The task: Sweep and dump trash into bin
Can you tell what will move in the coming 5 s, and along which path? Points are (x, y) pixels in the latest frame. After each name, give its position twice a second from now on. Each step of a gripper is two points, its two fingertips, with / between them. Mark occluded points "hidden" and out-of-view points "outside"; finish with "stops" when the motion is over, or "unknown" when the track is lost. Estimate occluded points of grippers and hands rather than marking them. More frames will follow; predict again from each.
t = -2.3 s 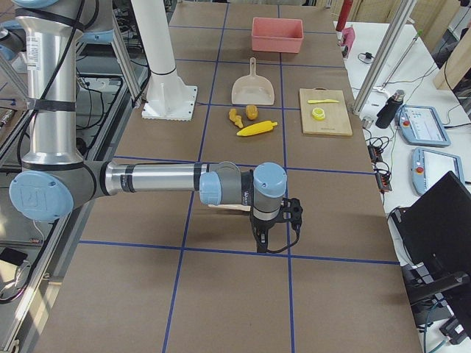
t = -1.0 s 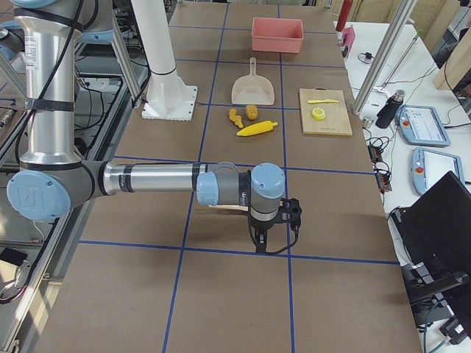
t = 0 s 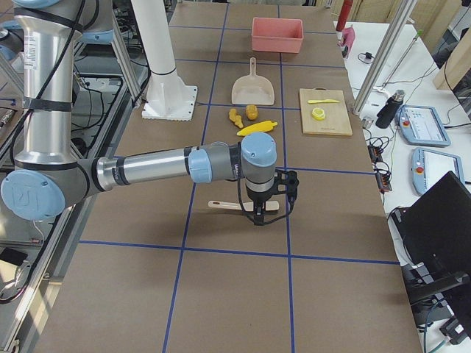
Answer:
beige hand brush with black bristles: (247, 207) (247, 207) (247, 207) (247, 207) (247, 207) (247, 207) (247, 207) (248, 203) (256, 181) (265, 158) (266, 146)
robot's left gripper: outside (269, 2)/(266, 8) (268, 17)/(259, 22) (260, 37)/(248, 39) (256, 48)/(242, 49) (261, 57)/(246, 56) (261, 60)/(246, 60) (261, 61)/(246, 61) (264, 61)/(249, 62) (264, 61)/(249, 62) (260, 65)/(245, 66)
robot's right gripper: (261, 198)/(260, 222) (243, 183)/(243, 206) (232, 189)/(235, 210) (231, 192)/(234, 212) (228, 195)/(231, 214) (226, 198)/(228, 216) (226, 203)/(227, 215) (226, 206)/(226, 212) (232, 190)/(232, 195) (242, 161)/(243, 166) (245, 144)/(247, 148)

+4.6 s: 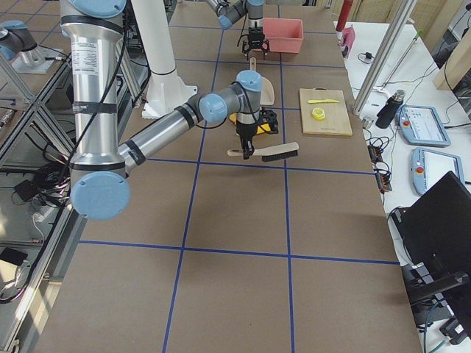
beige hand brush with black bristles: (267, 152) (266, 144) (264, 136) (257, 134) (251, 132) (246, 128) (245, 123) (244, 117) (243, 110) (239, 104) (238, 98)
yellow corn cob: (257, 129) (257, 129) (257, 129) (257, 128) (257, 128) (256, 125) (255, 119) (254, 114) (252, 109) (252, 101) (251, 95)
brown potato: hidden hidden hidden hidden (252, 112) (252, 111) (251, 109) (248, 104) (246, 99) (246, 93) (245, 88)
tan ginger root: (235, 118) (235, 118) (235, 118) (235, 118) (235, 118) (235, 117) (232, 116) (228, 113) (224, 111) stops
robot's right gripper: (244, 155)/(246, 159) (246, 143)/(248, 146) (245, 137)/(247, 140) (236, 134)/(237, 137) (229, 132)/(230, 135) (228, 128)/(228, 130) (227, 122)/(227, 125) (225, 117)/(225, 120) (223, 111)/(223, 114) (220, 105)/(220, 108) (221, 95)/(221, 99)

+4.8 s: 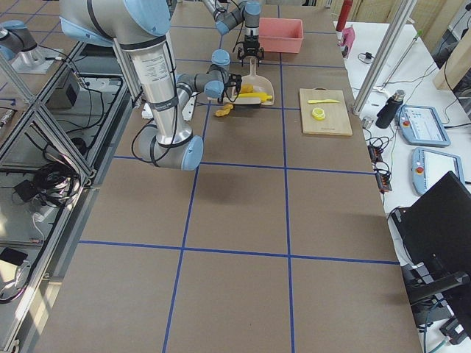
beige hand brush with black bristles: (237, 100) (239, 95) (242, 90) (236, 94) (227, 101) (219, 107) (213, 109) (207, 111) (209, 111) (215, 110) (220, 107)
robot's left gripper: (257, 69)/(243, 69) (257, 69)/(243, 69) (257, 69)/(243, 69) (256, 69)/(244, 69) (255, 71)/(247, 71) (257, 71)/(249, 71) (259, 71)/(252, 71) (263, 72)/(255, 73) (266, 73)/(259, 73) stops
robot's right gripper: (221, 100)/(220, 104) (221, 89)/(221, 93) (222, 82)/(221, 86) (218, 87)/(217, 91) (209, 95)/(207, 98) (198, 98)/(196, 102) (196, 99)/(194, 103) (187, 101)/(186, 105) (189, 103)/(187, 107) (195, 102)/(193, 106) (200, 100)/(198, 103)

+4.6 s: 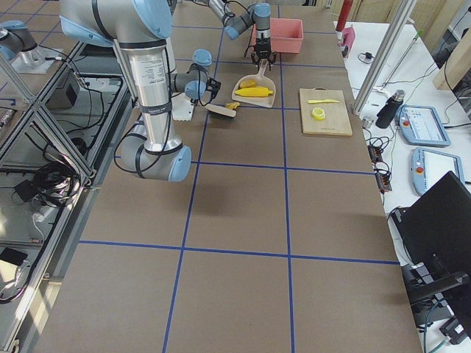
beige hand brush with black bristles: (216, 110) (221, 107) (226, 104) (230, 101) (235, 99) (239, 96) (241, 94) stops
tan ginger root: (230, 107) hidden hidden hidden hidden hidden hidden (241, 96) stops
robot's left gripper: (268, 74)/(260, 74) (268, 74)/(260, 74) (269, 73)/(261, 73) (270, 72)/(262, 72) (271, 71)/(263, 72) (271, 71)/(263, 72) (271, 71)/(263, 71) (273, 70)/(264, 70) (274, 69)/(264, 70) (276, 66)/(262, 67) (276, 64)/(261, 64)
robot's right gripper: (196, 102)/(195, 105) (202, 99)/(200, 102) (206, 96)/(205, 99) (210, 93)/(209, 97) (216, 90)/(214, 94) (221, 88)/(220, 92) (225, 85)/(223, 89) (228, 81)/(226, 85) (229, 80)/(227, 84) (229, 76)/(226, 80) (223, 77)/(221, 82)

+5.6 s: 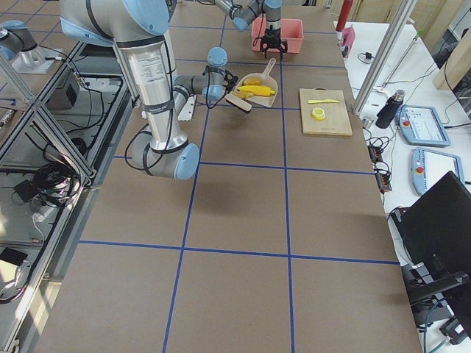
beige hand brush with black bristles: (233, 100) (231, 102) (229, 104) (227, 106) (226, 107) (224, 107) (223, 104) (222, 100) (224, 98) (226, 96) (222, 98)
robot's left gripper: (281, 61)/(266, 61) (280, 63)/(265, 62) (277, 67)/(264, 65) (275, 69)/(264, 67) (274, 69)/(265, 68) (272, 69)/(267, 69) (271, 69)/(268, 69) (269, 69)/(269, 69) (269, 69)/(268, 69) (267, 67)/(267, 67) (264, 64)/(264, 64)
robot's right gripper: (216, 87)/(214, 91) (211, 91)/(209, 95) (210, 94)/(208, 97) (211, 93)/(208, 96) (211, 96)/(209, 99) (208, 96)/(206, 100) (204, 94)/(202, 97) (205, 91)/(203, 94) (208, 92)/(206, 95) (208, 88)/(206, 91) (199, 90)/(198, 93)

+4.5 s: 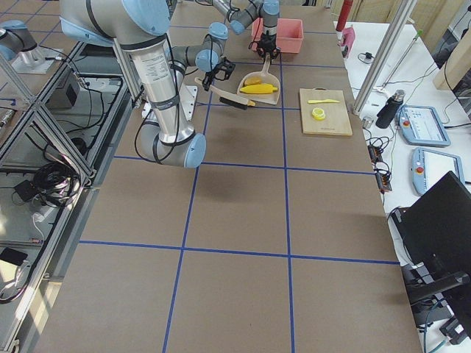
beige hand brush with black bristles: (226, 96) (222, 98) (218, 99) (220, 100) (227, 99) (235, 97) (242, 93) (245, 91) (247, 89) (250, 85) (250, 86)
robot's left gripper: (267, 67)/(267, 67) (264, 64)/(264, 64) (263, 63)/(263, 63) (261, 61)/(261, 61) (260, 62)/(260, 62) (260, 62)/(259, 62) (260, 63)/(259, 63) (260, 62)/(260, 62) (260, 63)/(259, 63) stops
robot's right gripper: (208, 88)/(206, 91) (199, 90)/(198, 93) (196, 92)/(195, 95) (202, 92)/(200, 95) (209, 92)/(207, 96) (217, 92)/(216, 95) (224, 88)/(223, 92) (228, 84)/(227, 88) (229, 84)/(228, 88) (231, 79)/(230, 83) (232, 77)/(231, 81)

